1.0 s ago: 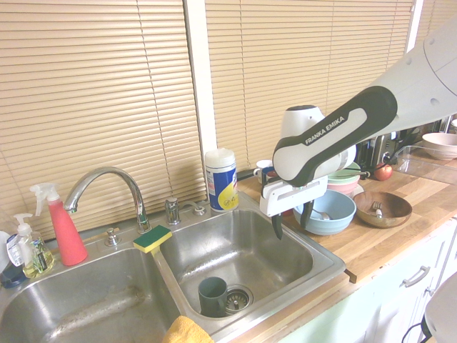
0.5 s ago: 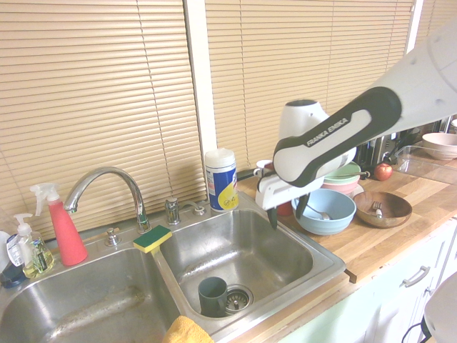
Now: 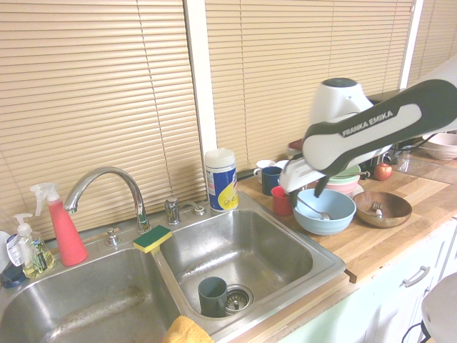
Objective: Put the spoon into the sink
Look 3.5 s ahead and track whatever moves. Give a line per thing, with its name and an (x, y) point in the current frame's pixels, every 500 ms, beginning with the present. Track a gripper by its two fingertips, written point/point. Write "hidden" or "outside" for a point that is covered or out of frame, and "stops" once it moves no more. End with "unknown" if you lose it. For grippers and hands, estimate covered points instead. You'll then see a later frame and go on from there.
metal spoon: (309, 206) (309, 206) (309, 206) (310, 205) (310, 205) (309, 204) (314, 196) (296, 180)
robot gripper: (293, 208)/(316, 197) (303, 210)/(323, 198) (311, 212)/(328, 200) (313, 212)/(324, 204) (314, 212)/(320, 209) (314, 212)/(317, 209) (313, 201)/(317, 199) (297, 187)/(301, 184)

